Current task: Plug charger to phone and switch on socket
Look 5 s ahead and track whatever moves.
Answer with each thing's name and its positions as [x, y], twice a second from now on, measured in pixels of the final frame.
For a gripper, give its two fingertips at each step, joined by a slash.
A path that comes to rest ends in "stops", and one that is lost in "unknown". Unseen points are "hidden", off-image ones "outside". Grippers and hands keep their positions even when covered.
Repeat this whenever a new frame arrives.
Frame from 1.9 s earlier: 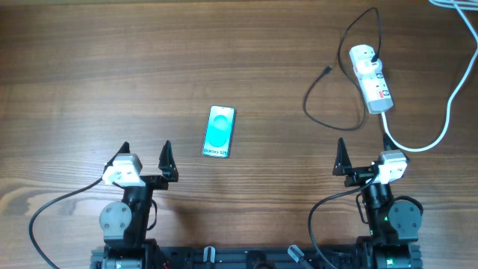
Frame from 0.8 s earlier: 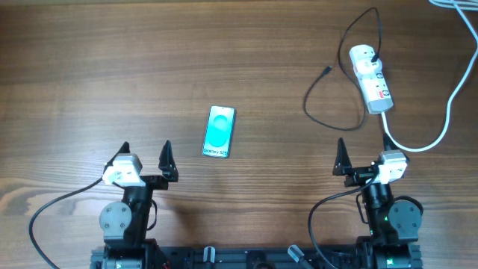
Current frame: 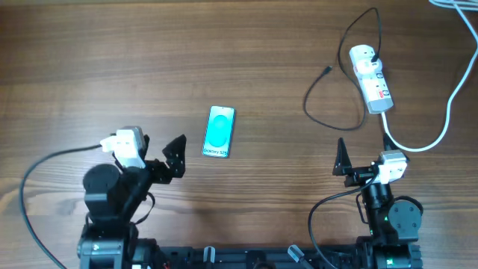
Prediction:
phone with turquoise screen: [219, 132] [219, 132] [219, 132] [219, 132] [219, 132] [220, 131] [217, 122] [214, 114] [211, 105] [226, 131] [229, 126]
robot's left gripper: [149, 137]/[183, 138] [165, 104]/[206, 107] [202, 116]/[237, 122] [207, 133]/[240, 136] [208, 132]/[231, 134] [210, 132]/[230, 133] [213, 128]/[234, 129] [215, 117]/[238, 117] [199, 110]/[222, 105] [218, 136]/[237, 126] [225, 135]/[240, 119]

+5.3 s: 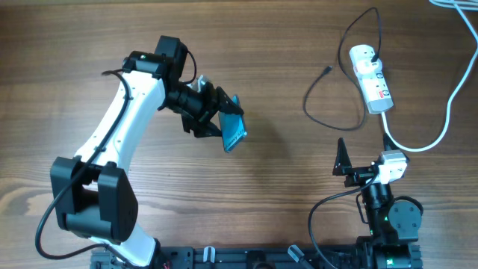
phone with turquoise screen: [231, 123] [214, 110] [237, 113] [286, 127] [294, 132] [292, 134] [286, 138] [281, 142] [279, 143] [281, 142] [271, 138]
robot's left gripper: [225, 132]/[240, 116] [197, 115]/[214, 101] [229, 117]/[247, 105] [280, 135]/[300, 125] [282, 139]/[302, 127] [281, 139]/[301, 128] [222, 118]/[253, 95] [225, 125]/[246, 105] [269, 144]/[278, 130] [278, 138]/[279, 135] [272, 131]/[272, 131]
robot's right gripper: [341, 139]/[382, 135] [318, 150]/[327, 152] [289, 164]/[301, 160] [288, 139]/[297, 141] [287, 135]/[291, 137] [289, 137]/[289, 138] [286, 145]/[286, 146] [280, 144]/[280, 145] [280, 146]/[280, 147] [280, 143]/[280, 144] [283, 135]/[274, 153]

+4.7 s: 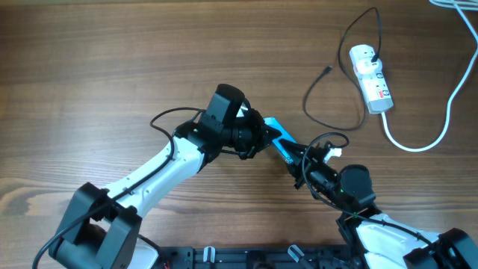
phone with turquoise screen: [282, 141] [264, 136] [246, 131] [241, 139] [245, 142] [244, 142] [234, 121] [222, 85] [235, 86] [229, 85] [225, 84]
black charger cable: [344, 72] [344, 72] [344, 72] [344, 72] [344, 73] [345, 77] [337, 89] [318, 100] [308, 100] stops
robot's left gripper: [279, 136]/[279, 136] [250, 123]/[251, 122] [245, 124]/[245, 124] [241, 133]/[241, 133] [247, 138]/[247, 138] [247, 138]/[247, 138] [220, 110]/[221, 110] [228, 80]/[228, 80] [233, 80]/[233, 80] [229, 79]/[229, 79] [224, 77]/[224, 77]
robot's right gripper: [281, 142]/[280, 144] [283, 137]/[274, 160] [272, 132]/[295, 142] [318, 73]/[342, 87] [317, 69]/[334, 78] [317, 72]/[317, 72] [297, 101]/[298, 101] [256, 141]/[256, 141] [245, 136]/[245, 136] [244, 132]/[243, 132] [242, 129]/[242, 129]

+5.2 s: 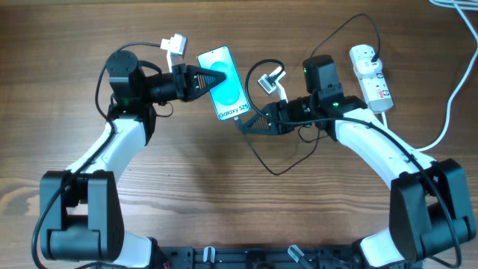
phone with turquoise screen: [223, 83] [221, 83] [223, 82] [223, 81] [221, 82] [223, 81] [219, 79] [214, 80] [218, 82] [218, 87] [219, 100]
robot's left gripper: [224, 77]/[224, 77] [221, 77]/[221, 77] [223, 77]/[223, 77] [223, 76]/[223, 76] [221, 77]/[221, 77] [224, 76]/[224, 76] [223, 77]/[223, 77] [213, 72]/[213, 72] [218, 78]/[218, 78] [223, 80]/[223, 80] [225, 87]/[225, 87]
robot's right gripper: [243, 129]/[243, 129] [243, 129]/[243, 129] [242, 128]/[242, 128] [242, 127]/[242, 127] [242, 127]/[242, 127] [242, 127]/[242, 127] [241, 124]/[241, 125] [231, 131]/[233, 131] [230, 130]/[230, 130] [232, 131]/[232, 131] [234, 135]/[234, 135]

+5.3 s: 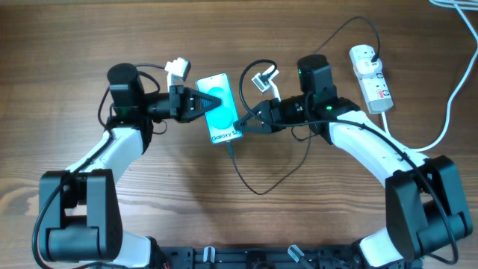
phone with turquoise screen: [220, 108] [243, 122] [245, 123] [253, 101] [257, 114] [262, 119] [267, 121] stops
black charger cable: [302, 107] [317, 109] [316, 111] [318, 103] [317, 107] [318, 109] stops
robot's left gripper: [221, 103]/[221, 103] [243, 117]/[243, 117] [244, 119]/[244, 118] [252, 98]/[252, 98] [257, 112]/[258, 112] [259, 116]/[263, 116] [252, 118]/[261, 115] [183, 109]/[220, 103] [79, 171]/[131, 153] [66, 194]/[119, 175] [25, 267]/[71, 253]
robot's right gripper: [235, 127]/[236, 127] [273, 103]/[292, 104] [324, 149]/[361, 148] [321, 154]/[357, 154] [321, 154]/[357, 154] [321, 154]/[357, 154] [321, 154]/[357, 154] [348, 134]/[353, 137] [394, 100]/[394, 100] [393, 76]/[394, 77] [388, 76]/[388, 77]

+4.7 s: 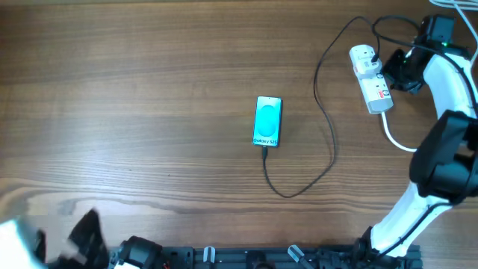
robot's left gripper: [46, 225]/[98, 206] [23, 268]/[69, 254] outside outside outside [16, 205]/[41, 193] [133, 135]/[163, 124] [134, 141]/[164, 128] [138, 165]/[169, 150] [106, 156]/[133, 136] [106, 156]/[133, 136]
robot's right gripper: [390, 78]/[390, 78] [381, 75]/[381, 76] [382, 73]/[382, 73] [379, 72]/[379, 72] [372, 83]/[372, 83] [458, 54]/[459, 54] [456, 94]/[456, 94] [464, 130]/[464, 131] [446, 137]/[446, 137] [431, 144]/[431, 144] [401, 186]/[444, 204]

